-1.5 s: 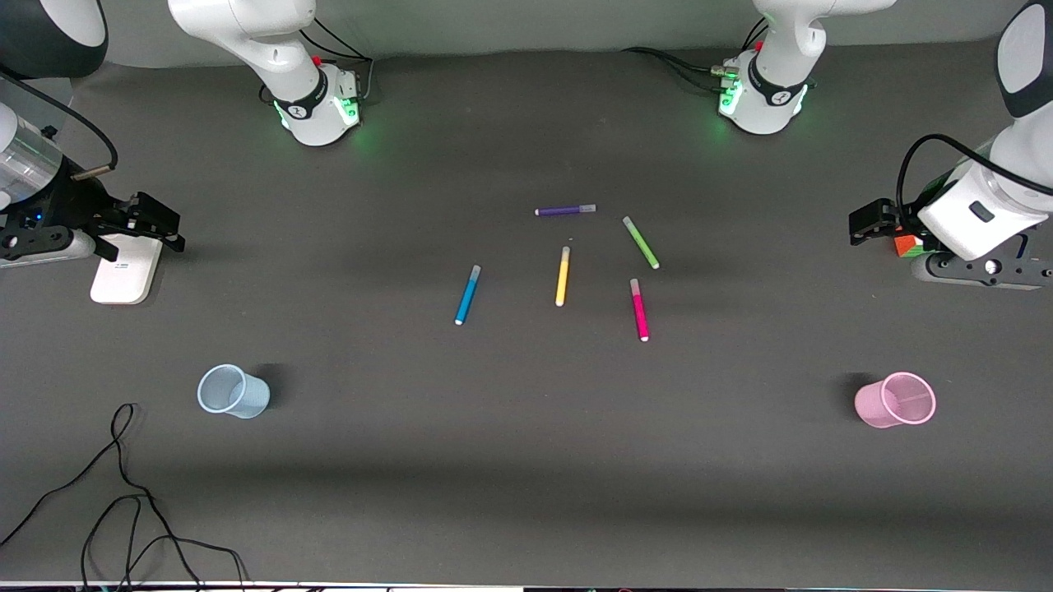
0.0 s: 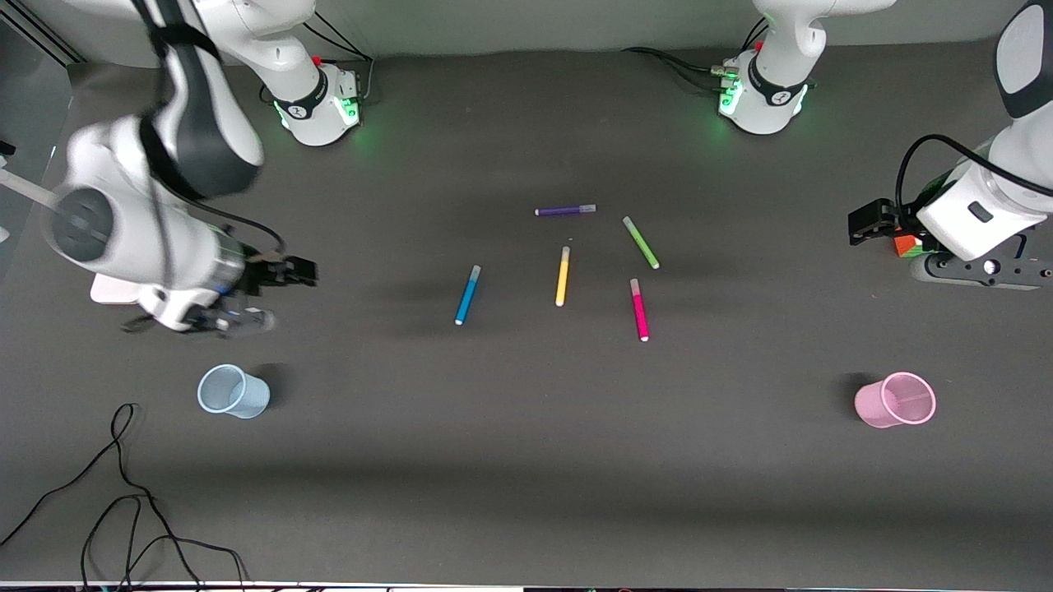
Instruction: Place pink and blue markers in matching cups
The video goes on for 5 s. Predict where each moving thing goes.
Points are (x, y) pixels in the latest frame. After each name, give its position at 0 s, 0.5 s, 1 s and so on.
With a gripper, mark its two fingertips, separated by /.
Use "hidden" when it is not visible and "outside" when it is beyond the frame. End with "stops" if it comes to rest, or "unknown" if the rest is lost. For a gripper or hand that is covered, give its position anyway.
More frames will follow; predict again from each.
blue marker: (467, 294) (467, 294) (467, 294) (467, 294) (469, 294) (472, 297) (442, 299) (392, 301) (321, 306) (223, 330) (178, 371)
robot's left gripper: (854, 239)/(921, 244) (843, 238)/(908, 244) (766, 275)/(822, 286) (720, 318)/(769, 326) (654, 326)/(701, 327) (627, 328)/(669, 327) (622, 313)/(659, 313) (621, 309)/(647, 309) (627, 312)/(634, 312) (650, 312)/(659, 312) (761, 323)/(770, 325)
robot's right gripper: (262, 289)/(313, 281) (376, 301)/(419, 301) (429, 309)/(468, 315) (439, 314)/(473, 322) (455, 307)/(482, 314) (465, 310)/(473, 311) (463, 312)/(470, 314) (414, 312)/(423, 313) (309, 324)/(319, 325) (208, 342)/(220, 342) (160, 389)/(172, 387)

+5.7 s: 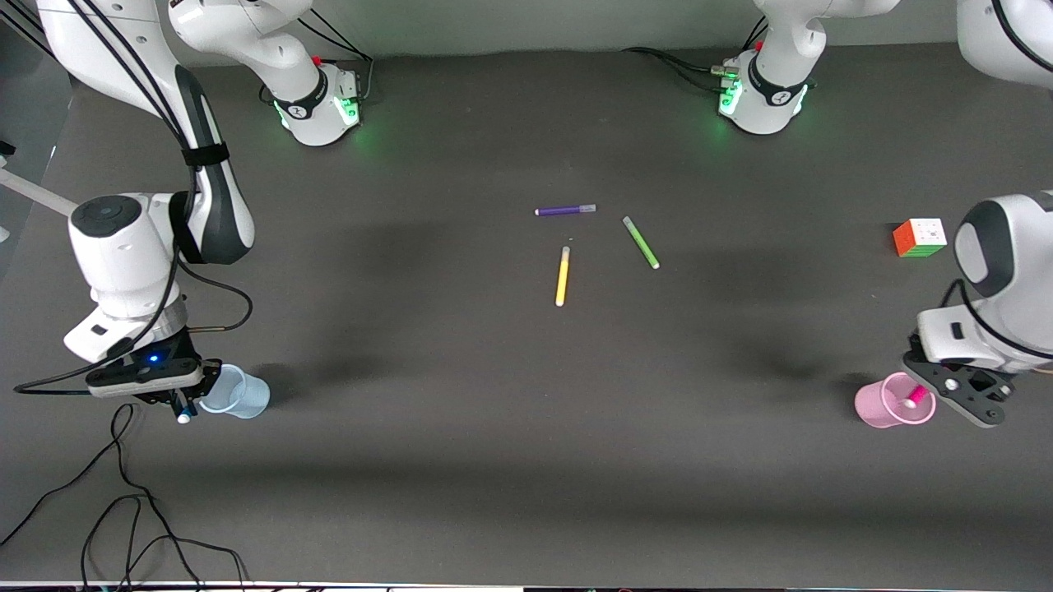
blue marker: (188, 396) (198, 394) (208, 391) (218, 390) (229, 392) stops
pink marker: (921, 391) (910, 394) (899, 397) stops
robot's left gripper: (922, 374)/(932, 381) (918, 401)/(926, 409) (886, 398)/(893, 406) (884, 398)/(891, 406) (885, 392)/(901, 411) (884, 381)/(921, 426) (873, 357)/(920, 401) (845, 282)/(904, 310) (823, 233)/(890, 248) (837, 226)/(906, 240) (842, 231)/(912, 243)
robot's right gripper: (181, 414)/(192, 412) (196, 413)/(207, 411) (204, 406)/(214, 404) (198, 404)/(224, 400) (183, 399)/(238, 392) (169, 391)/(228, 383) (139, 352)/(203, 345) (127, 282)/(188, 275) (135, 241)/(195, 232) (119, 237)/(181, 230) (145, 241)/(207, 230)

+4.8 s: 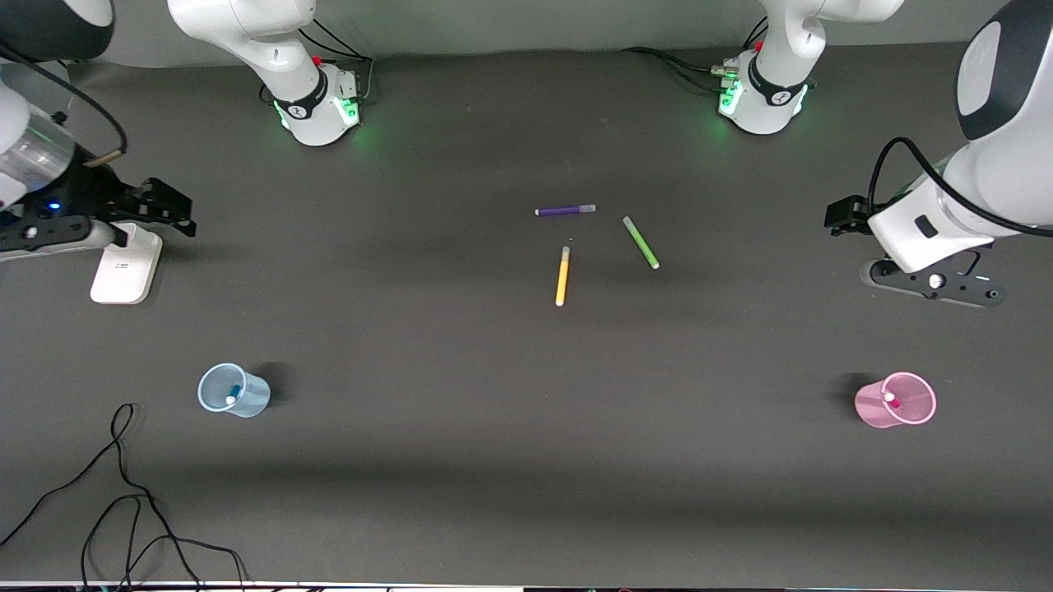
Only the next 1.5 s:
robot's left gripper: (837, 229)/(907, 242) (861, 243)/(931, 250) (882, 238)/(952, 241) (883, 239)/(952, 241)

